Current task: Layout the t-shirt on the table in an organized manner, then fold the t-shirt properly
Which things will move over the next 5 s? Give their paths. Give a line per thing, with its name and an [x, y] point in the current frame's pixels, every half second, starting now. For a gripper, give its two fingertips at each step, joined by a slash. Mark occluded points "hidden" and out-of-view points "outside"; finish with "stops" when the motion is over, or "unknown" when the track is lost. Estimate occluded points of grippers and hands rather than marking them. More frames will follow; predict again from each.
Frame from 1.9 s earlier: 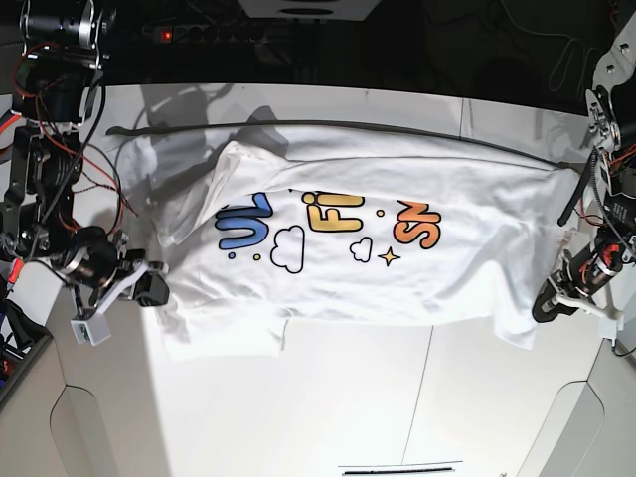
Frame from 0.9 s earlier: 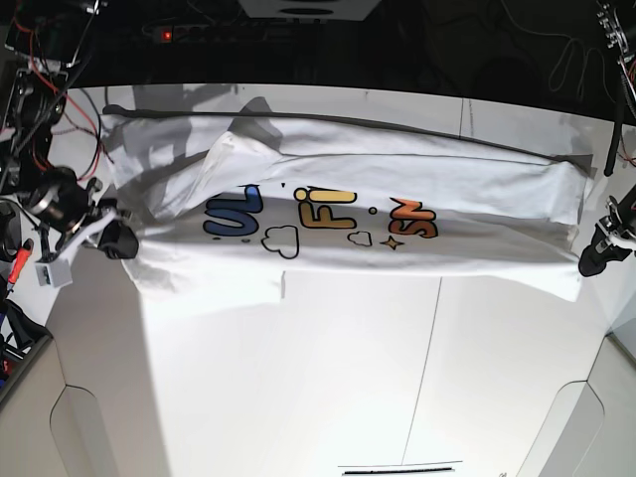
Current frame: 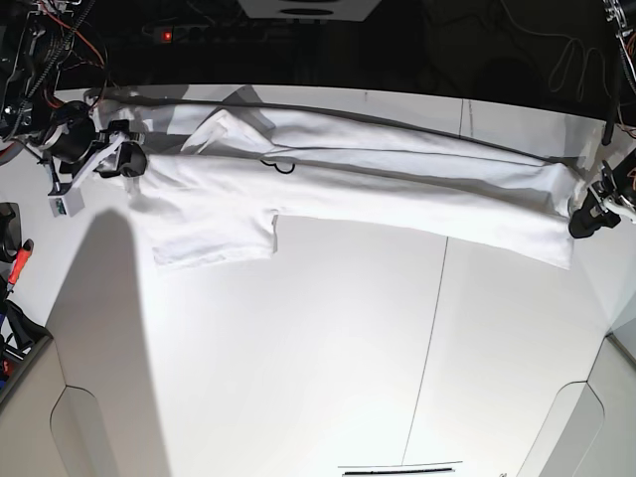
white printed t-shirt: [328, 181] [326, 181] [326, 181] [326, 181] [330, 179] [334, 175] [332, 172] [332, 172] [333, 173] [341, 178] [318, 175]
robot's left gripper: [584, 222]/[577, 227] [611, 236]/[604, 243] [604, 232]/[597, 239] [604, 232]/[597, 239] [604, 232]/[597, 239] [604, 232]/[597, 239] [620, 245]/[615, 252] [580, 197]/[559, 209] [566, 198]/[543, 206] [566, 216]/[565, 217] [502, 218]/[501, 218]
robot's right gripper: [135, 176]/[116, 177] [127, 261]/[101, 262] [163, 269]/[141, 262] [176, 261]/[175, 260] [211, 239]/[210, 239] [269, 150]/[268, 151] [276, 161]/[252, 168] [273, 172]/[248, 180] [273, 172]/[248, 180] [243, 194]/[224, 200] [140, 215]/[122, 215]

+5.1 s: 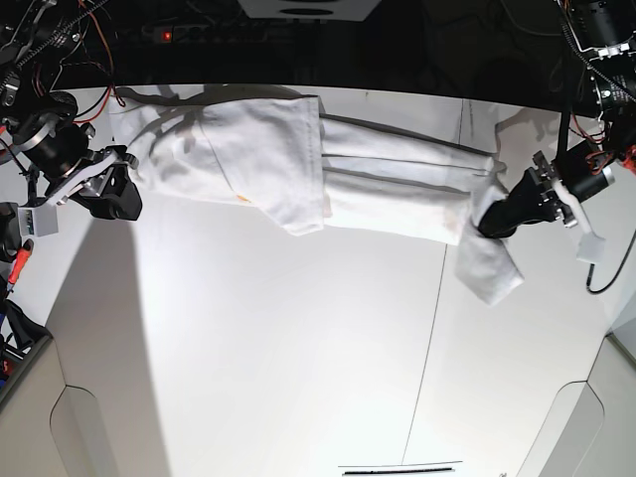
white printed t-shirt: [313, 175] [285, 172] [283, 169] [283, 169] [283, 169] [285, 169] [283, 171] [283, 176] [320, 189] [328, 191] [328, 191]
robot's left gripper: [487, 219]/[487, 219] [404, 190]/[403, 189] [404, 192]/[393, 188] [408, 197]/[401, 195] [419, 203]/[410, 201] [418, 205]/[409, 202] [433, 207]/[426, 205] [444, 184]/[435, 182] [426, 177]/[417, 173] [426, 177]/[417, 174] [428, 186]/[415, 182]
robot's right gripper: [131, 215]/[113, 214] [127, 215]/[110, 213] [128, 215]/[110, 213] [100, 210]/[82, 209] [98, 167]/[75, 158] [137, 163]/[119, 154] [138, 150]/[137, 149] [144, 208]/[143, 208] [302, 240]/[300, 241] [371, 228]/[369, 229] [402, 204]/[376, 218]

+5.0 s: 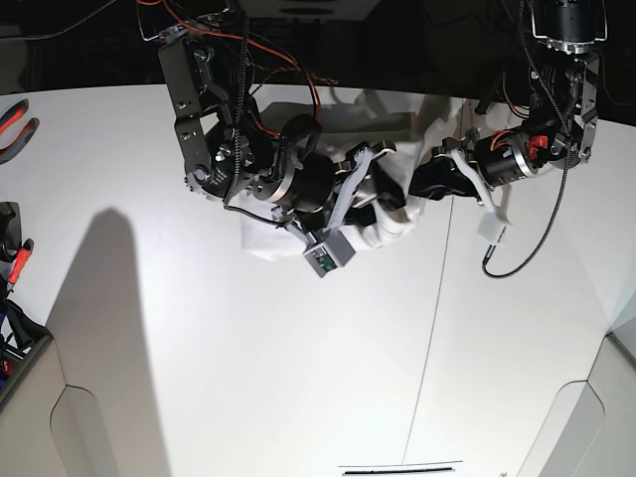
white printed t-shirt: [328, 191] [329, 192] [330, 193] [332, 192] [336, 192] [335, 192] [335, 193] [322, 205] [260, 266] [173, 269] [141, 254]
robot's left gripper: [428, 186]/[415, 182] [504, 241]/[490, 239] [395, 242]/[394, 242] [336, 200]/[335, 200] [370, 189]/[369, 189] [382, 240]/[381, 240] [441, 268]/[440, 267] [465, 257]/[464, 257] [465, 257]/[464, 256] [465, 256]/[464, 256] [462, 261]/[461, 260]
robot's right gripper: [402, 204]/[376, 218] [448, 204]/[424, 223] [287, 266]/[287, 266] [299, 233]/[299, 233] [310, 208]/[310, 208] [286, 274]/[285, 274] [341, 218]/[341, 218] [325, 196]/[325, 196] [236, 241]/[235, 242] [140, 223]/[139, 223] [89, 229]/[88, 229]

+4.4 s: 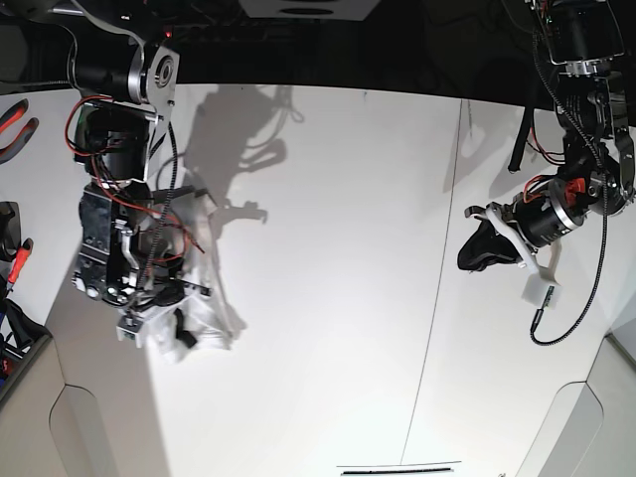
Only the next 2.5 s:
white printed t-shirt: [179, 272] [148, 257] [116, 242] [91, 230] stops
robot's left gripper: [465, 257]/[464, 256] [465, 257]/[463, 257] [461, 268]/[460, 268] [607, 187]/[607, 187] outside outside
robot's right gripper: [160, 228]/[159, 228] [95, 221]/[94, 221] [54, 313]/[54, 313] [81, 145]/[81, 145] outside outside

